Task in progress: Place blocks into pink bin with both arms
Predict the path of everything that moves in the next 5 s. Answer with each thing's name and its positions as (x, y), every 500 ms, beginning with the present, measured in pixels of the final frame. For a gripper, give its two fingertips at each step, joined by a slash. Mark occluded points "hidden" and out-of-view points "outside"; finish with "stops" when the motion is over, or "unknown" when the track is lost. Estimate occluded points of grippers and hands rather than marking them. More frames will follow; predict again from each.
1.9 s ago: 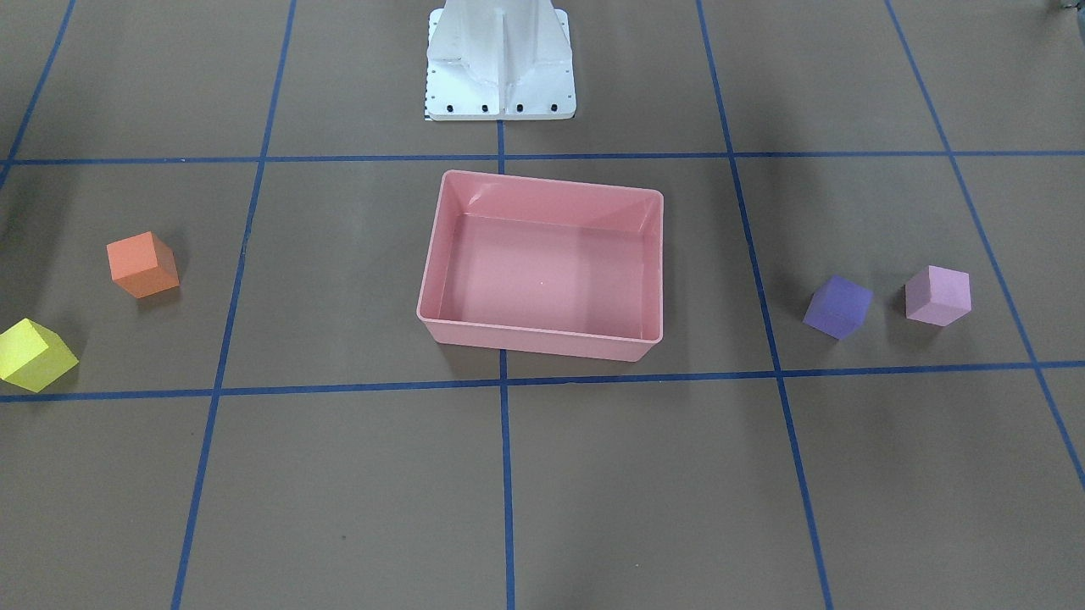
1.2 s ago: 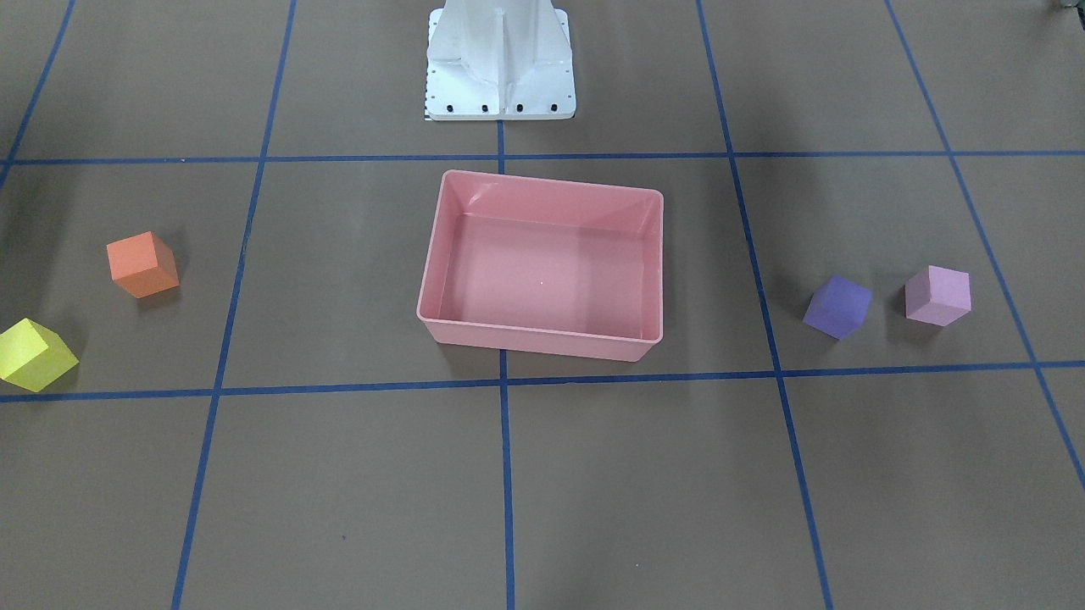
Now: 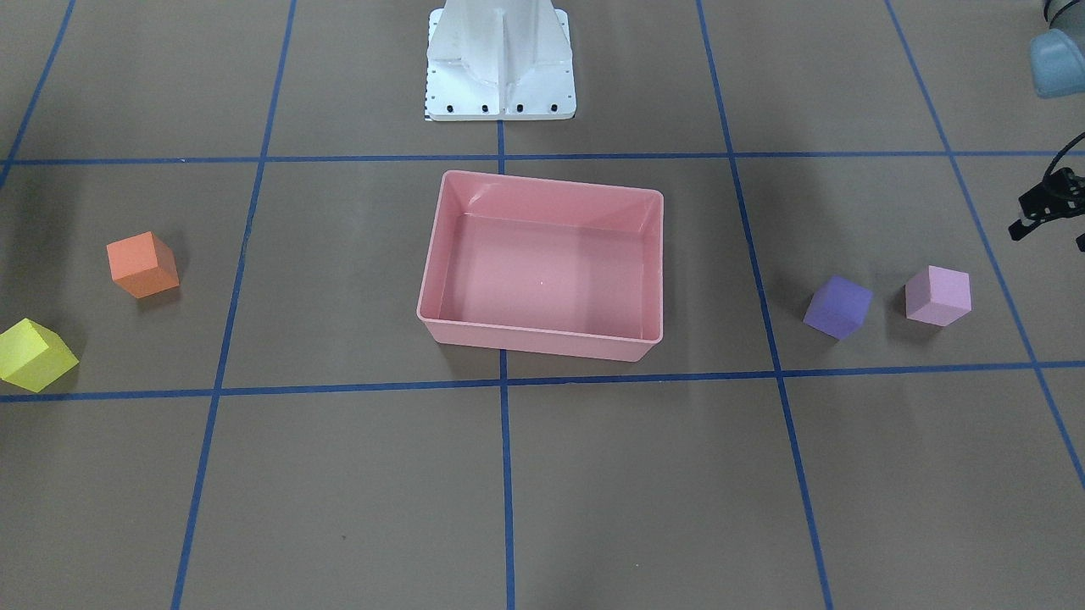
light pink block: (938, 295) (938, 295) (938, 295) (938, 295) (938, 295) (938, 295) (939, 289) (940, 280) (920, 255) (878, 223) (837, 193)
robot's left gripper: (1076, 247)/(1013, 237) (1018, 269)/(955, 262) (1005, 279)/(944, 270) (974, 281)/(915, 272) (976, 283)/(917, 274) (977, 290)/(918, 281) (972, 301)/(918, 293) (956, 288)/(920, 282) (952, 247)/(910, 244) (908, 203)/(866, 204) (858, 195)/(816, 197)
robot's right gripper: outside outside outside outside outside outside outside outside outside (35, 340)/outside (60, 343)/outside

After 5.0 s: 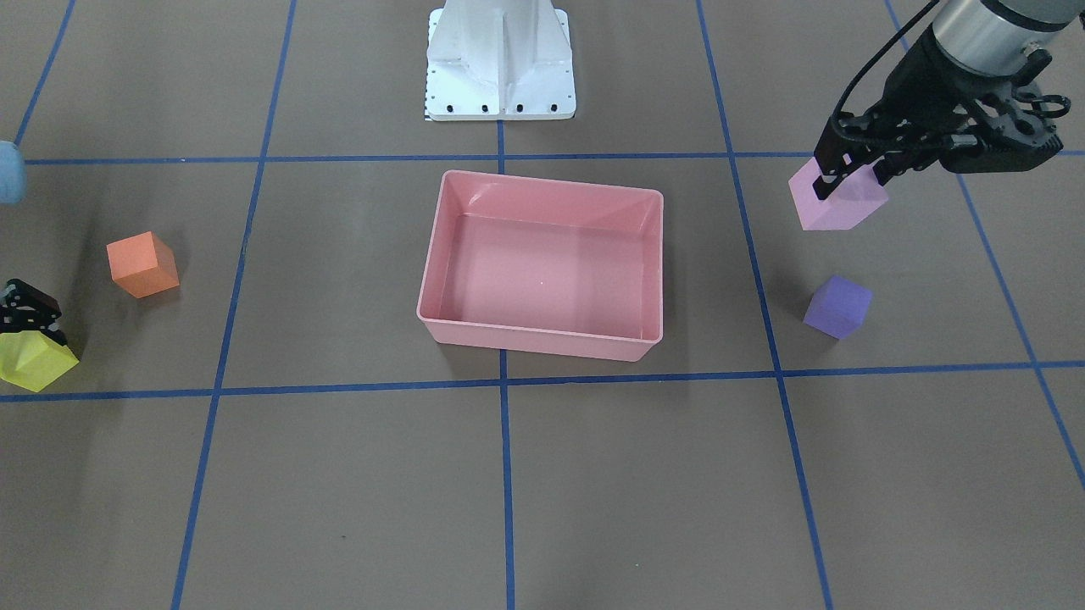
light pink block: (838, 193) (812, 190) (807, 190) (803, 189) (754, 192) (659, 201) (563, 210) (507, 237) (495, 261) stops
yellow block: (36, 354) (36, 354) (36, 354) (39, 354) (36, 348) (24, 334) (11, 321) (17, 298) (98, 261) (243, 219) (338, 192)
robot's left gripper: (859, 195)/(817, 197) (833, 193)/(792, 195) (828, 193)/(787, 195) (827, 193)/(786, 195) (804, 190)/(763, 192) (673, 167)/(634, 170) (559, 185)/(521, 189) (541, 222)/(493, 226) (590, 194)/(519, 195) (745, 210)/(669, 205) (859, 258)/(785, 241)
robot's right gripper: (60, 343)/outside (54, 337)/outside (51, 339)/outside (57, 339)/outside (56, 342)/(15, 369) (14, 346)/outside (7, 326)/outside (16, 287)/outside (97, 248)/(46, 272) (277, 210)/(228, 227) (404, 181)/(357, 190)

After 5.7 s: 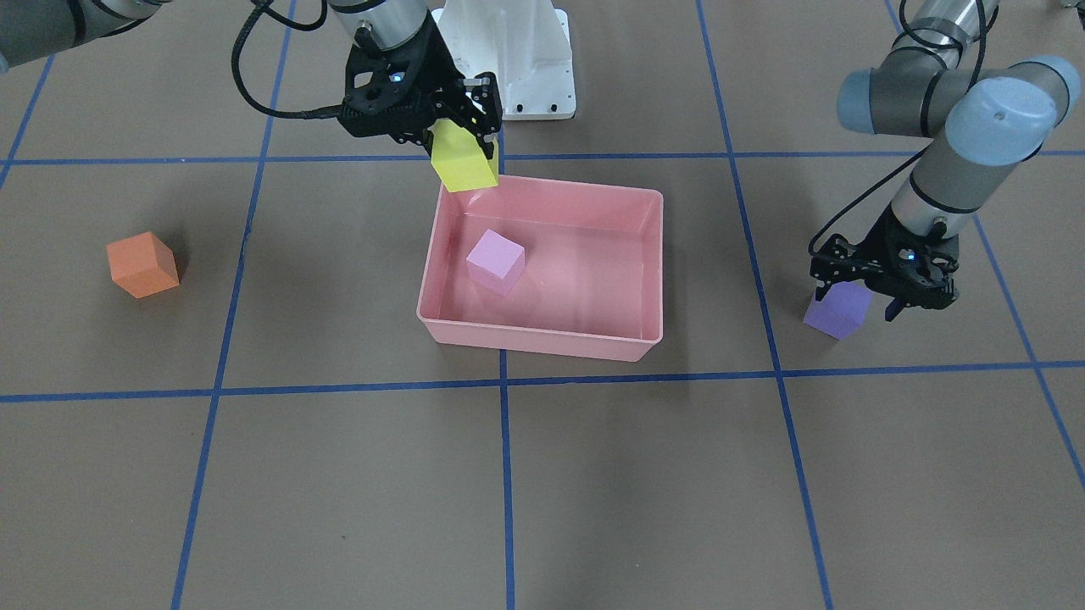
yellow block: (463, 156) (480, 167) (494, 176) (504, 183) (513, 188) (518, 196) (529, 206) (542, 227) (556, 250) (565, 264) (565, 264)
purple block: (838, 307) (838, 307) (838, 307) (837, 307) (836, 308) (833, 307) (832, 304) (822, 278) (810, 248) (776, 233) (710, 244)
robot's left gripper: (885, 317)/(821, 299) (884, 319)/(821, 303) (884, 319)/(821, 305) (882, 319)/(820, 307) (871, 317)/(811, 305) (862, 311)/(803, 300) (861, 304)/(804, 293) (844, 296)/(807, 288) (836, 259)/(800, 252) (789, 201)/(743, 196) (651, 181)/(606, 180)
robot's right gripper: (491, 160)/(446, 164) (509, 171)/(465, 175) (521, 181)/(477, 183) (534, 186)/(491, 188) (540, 191)/(496, 192) (542, 198)/(499, 199) (555, 208)/(512, 208) (569, 225)/(526, 225) (589, 215)/(526, 216) (537, 218)/(471, 219) (369, 209)/(298, 218)

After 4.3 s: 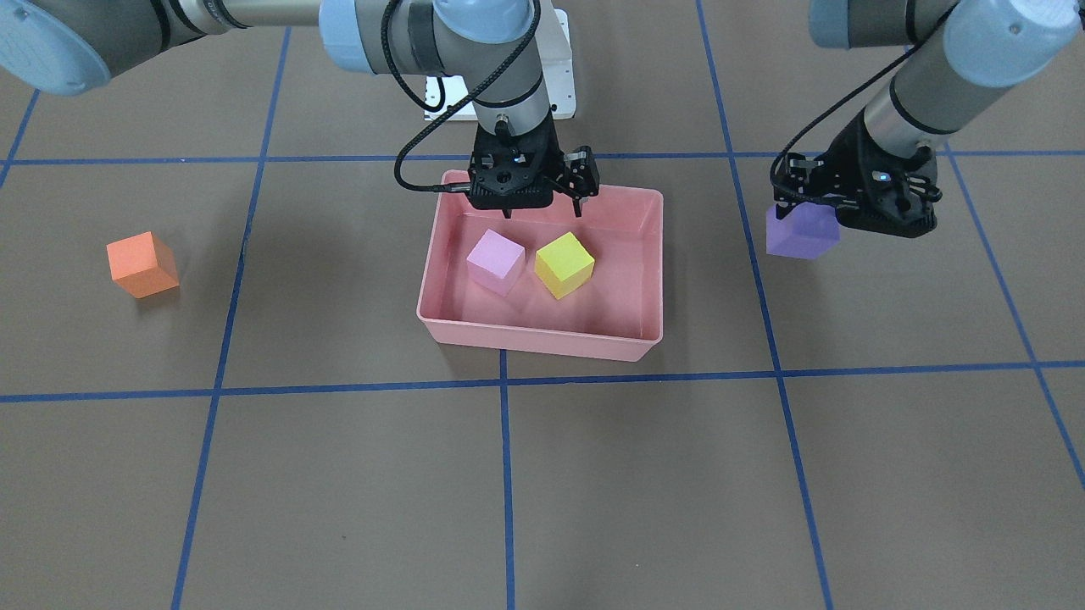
purple block: (802, 229) (736, 240) (669, 250) (605, 262) (600, 291) (595, 315) stops
robot's left gripper: (820, 223)/(778, 216) (698, 171)/(651, 168) (623, 223)/(580, 222) (624, 254)/(582, 254) (635, 264)/(582, 264) (644, 267)/(576, 267) stops
robot's right gripper: (576, 218)/(511, 219) (438, 210)/(369, 216) (279, 214)/(204, 229) (189, 227)/(113, 245) (164, 247)/(97, 266) (158, 253)/(91, 273) (154, 260)/(87, 281) (160, 261)/(95, 281) (172, 254)/(109, 275) (178, 253)/(116, 273) (175, 255)/(132, 270)

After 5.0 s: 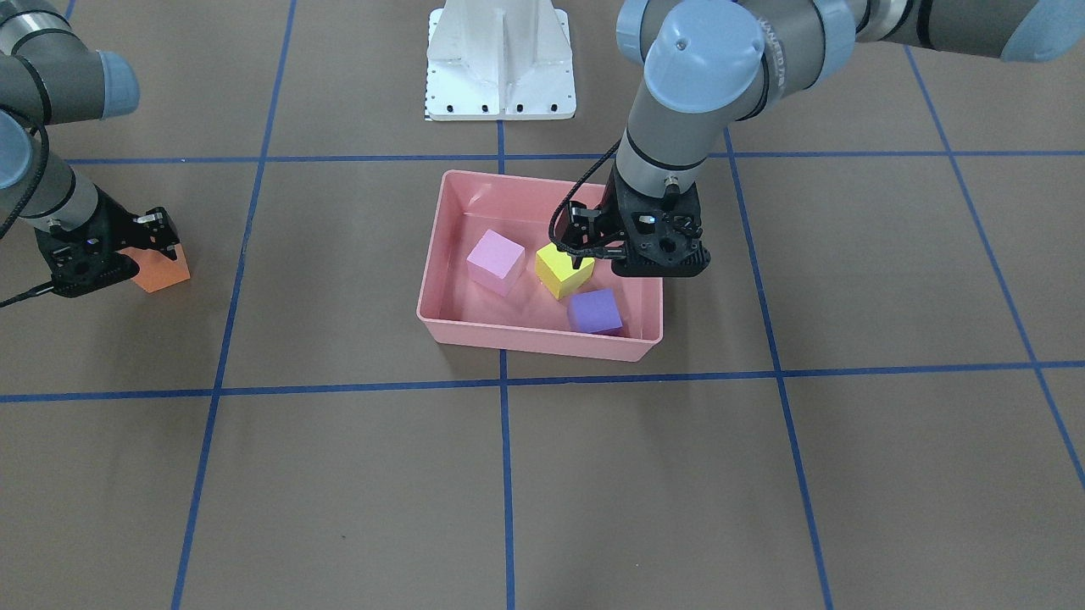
orange block: (154, 261) (254, 244) (355, 227) (442, 229) (499, 273) (533, 303) (534, 313) stops
robot's left gripper: (647, 268)/(578, 268) (685, 272)/(614, 270) (856, 282)/(780, 270) (975, 285)/(896, 268) (994, 286)/(915, 270) (1007, 282)/(928, 269) (1060, 277)/(977, 268) outside/(1031, 255) outside outside outside
robot's right gripper: (175, 256)/(131, 270) (177, 241)/(137, 258) (296, 230)/(253, 241) (476, 214)/(434, 219) (561, 234)/(518, 237) (576, 227)/(506, 233) (420, 212)/(341, 220) (165, 216)/(70, 229) outside outside outside

